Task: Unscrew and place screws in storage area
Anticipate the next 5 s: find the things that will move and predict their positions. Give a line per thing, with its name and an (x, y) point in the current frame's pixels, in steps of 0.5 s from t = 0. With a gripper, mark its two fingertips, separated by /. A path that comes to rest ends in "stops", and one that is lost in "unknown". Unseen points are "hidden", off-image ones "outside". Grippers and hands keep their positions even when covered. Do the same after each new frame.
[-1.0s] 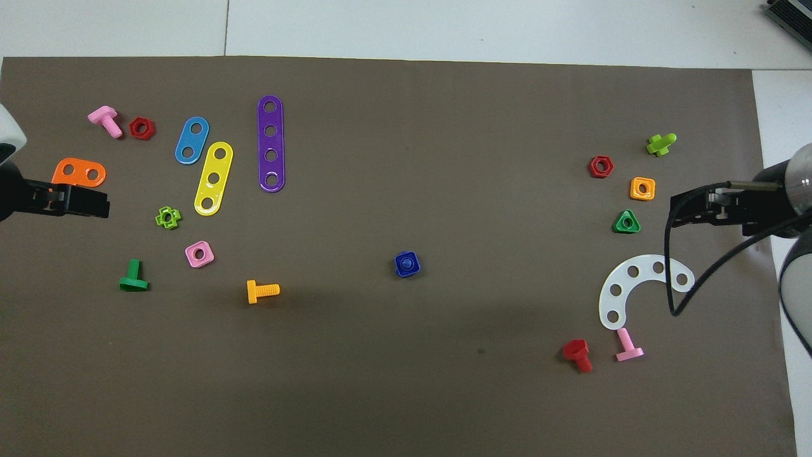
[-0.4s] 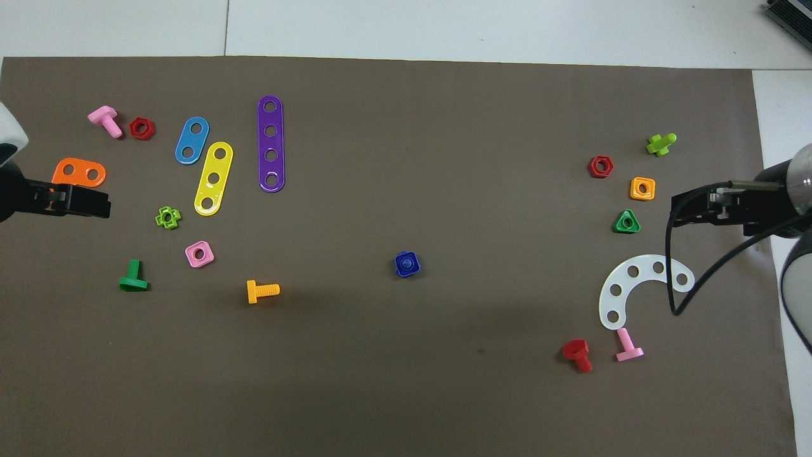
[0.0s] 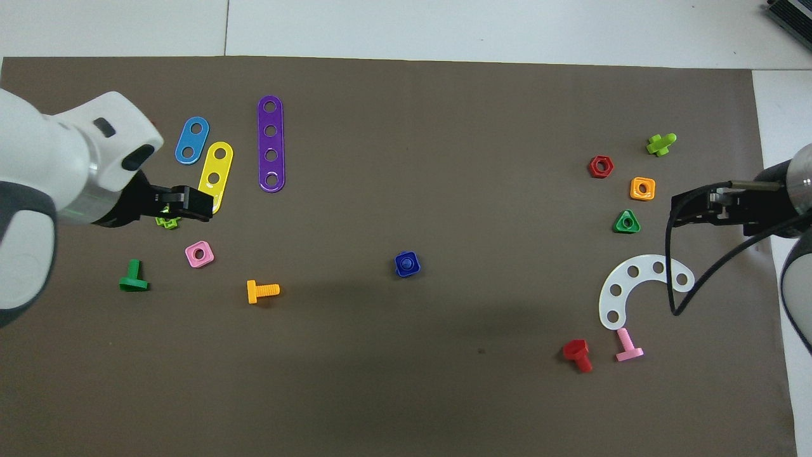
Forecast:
blue square nut: (406, 264) (406, 264) (406, 264) hidden hidden hidden hidden (287, 207) (265, 217) (264, 233) (265, 232)
robot's left gripper: (200, 212)/(136, 211) (353, 221)/(302, 228) (412, 242)/(370, 253) (423, 255)/(390, 263) (418, 259)/(394, 266) (416, 260)/(395, 266) (411, 239)/(388, 246) (332, 204)/(308, 212) (263, 211)/(239, 211) (270, 226)/(240, 225) (248, 214)/(201, 212)
robot's right gripper: (746, 226)/(676, 219) (746, 226)/(676, 219) (746, 226)/(676, 219) (746, 226)/(676, 219) (746, 226)/(676, 219) (746, 226)/(676, 219) (747, 226)/(677, 219) (726, 213)/(660, 207) (601, 217)/(544, 211) (469, 236)/(422, 226) (438, 244)/(393, 236)

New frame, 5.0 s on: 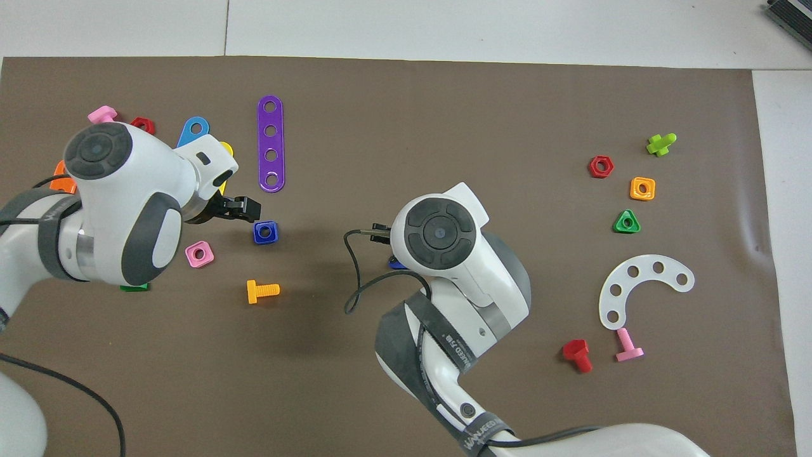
blue triangular-head screw: (401, 259) hidden hidden hidden hidden (481, 226) (530, 214) (572, 216) (584, 220) stops
robot's left gripper: (249, 214)/(202, 213) (149, 215)/(98, 208) (79, 230)/(15, 225) (75, 239)/(8, 234) (73, 240)/(6, 236) (72, 244)/(4, 239) (66, 244)/outside stops
robot's right gripper: (438, 243)/(394, 236) (425, 247)/(385, 242) (418, 252)/(383, 249) (411, 253)/(390, 251) (407, 249)/(398, 249) (478, 223)/(468, 221) (545, 202)/(536, 201) (582, 209)/(573, 208) (596, 212)/(587, 211) (619, 205)/(584, 201) (689, 216)/(631, 203)

